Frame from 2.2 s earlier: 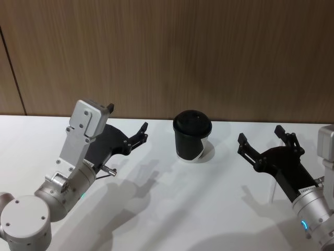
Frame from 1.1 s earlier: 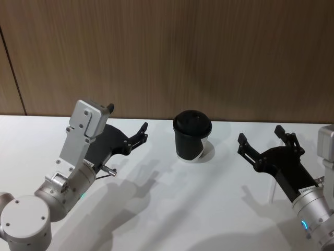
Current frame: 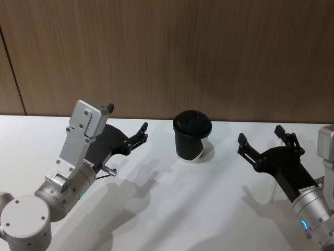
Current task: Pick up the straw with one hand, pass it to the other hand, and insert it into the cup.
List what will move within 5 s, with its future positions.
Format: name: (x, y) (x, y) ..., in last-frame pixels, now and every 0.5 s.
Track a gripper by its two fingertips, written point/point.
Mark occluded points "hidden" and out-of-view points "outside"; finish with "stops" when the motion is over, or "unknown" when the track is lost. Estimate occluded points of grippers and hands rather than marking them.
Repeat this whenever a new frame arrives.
robot's right gripper: (241, 136)/(277, 128) (248, 142)/(284, 133) (257, 154)/(292, 145) (263, 164)/(297, 159) (265, 172)/(299, 169) (265, 179)/(298, 176) (262, 183)/(296, 180) (258, 185)/(291, 182) (256, 187)/(289, 184) (258, 188)/(284, 185) (260, 188)/(282, 186)

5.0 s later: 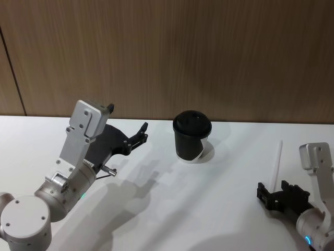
white straw: (277, 171) (277, 171) (277, 171) (277, 171) (276, 170) (268, 167) (268, 159) (270, 151) (269, 138) (263, 118) (258, 98)
robot's right gripper: (260, 188)/(282, 186) (262, 189)/(280, 187) (264, 189)/(279, 187) (265, 189)/(277, 187) (267, 189)/(276, 188) (269, 189)/(275, 188) (271, 189)/(273, 189) (277, 183)/(278, 182) (285, 161)/(286, 160) (289, 142)/(290, 141) (288, 124)/(289, 123)

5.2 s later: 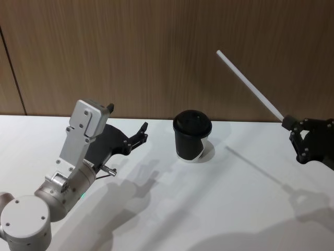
white straw: (256, 90) (244, 89) (232, 87) (226, 87) stops
robot's left gripper: (112, 105)/(145, 124) (112, 105)/(145, 124) (112, 105)/(145, 124) (112, 105)/(145, 124) (115, 104)/(148, 121) (122, 101)/(154, 113) (130, 96)/(159, 101) (145, 83)/(166, 82) (171, 69)/(184, 63) (193, 62)/(204, 52) (196, 61)/(209, 50)
robot's right gripper: (284, 120)/(285, 119) (272, 117)/(273, 115) (263, 116)/(263, 114) (259, 116)/(260, 114) stops

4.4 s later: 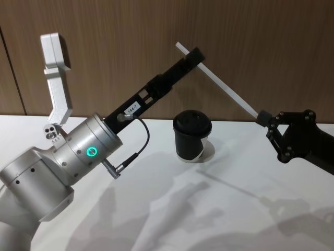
robot's left gripper: (190, 62)/(201, 53) (196, 61)/(208, 50) (196, 62)/(209, 52) (189, 67)/(203, 59) (190, 70)/(205, 63) (196, 70)/(213, 63) (199, 68)/(218, 61) (204, 65)/(218, 60) (207, 65)/(212, 63) (208, 65)/(209, 65) (208, 65)/(208, 65)

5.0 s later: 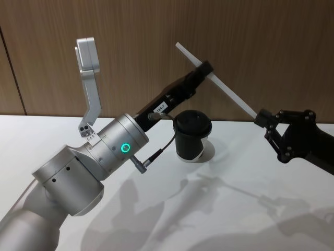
white straw: (224, 88) (224, 88) (221, 84) (218, 77) (212, 67) (204, 62) (196, 65) (195, 70) (197, 74) (198, 77) (201, 79)
robot's left gripper: (208, 65)/(208, 65) (208, 65)/(208, 65) (209, 65)/(210, 64) (210, 55)/(211, 55) (211, 46)/(212, 47) (207, 43)/(208, 44) (199, 48)/(201, 49) (200, 53)/(201, 54) (202, 57)/(203, 58) (202, 60)/(203, 61) (205, 62)/(206, 63)
robot's right gripper: (257, 116)/(259, 113) (249, 122)/(261, 104) (244, 131)/(267, 97) stops

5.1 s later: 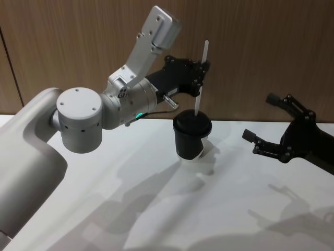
white straw: (201, 79) (205, 82) (207, 84) (205, 91) (203, 99) (201, 105) stops
robot's left gripper: (206, 62)/(207, 63) (209, 64)/(211, 65) (212, 67)/(213, 68) (206, 70)/(207, 71) (200, 70)/(207, 76) (193, 66)/(213, 81) (183, 64)/(211, 84) (179, 60)/(207, 81) (182, 52)/(212, 75) (182, 49)/(213, 72) (182, 47)/(213, 71)
robot's right gripper: (244, 131)/(267, 97) (244, 132)/(267, 97) (244, 132)/(267, 97) (244, 131)/(267, 97) (244, 131)/(267, 97) (244, 132)/(267, 97) (247, 115)/(273, 83) (248, 70)/(278, 46) (235, 52)/(266, 31) (228, 54)/(259, 32) (225, 55)/(256, 33)

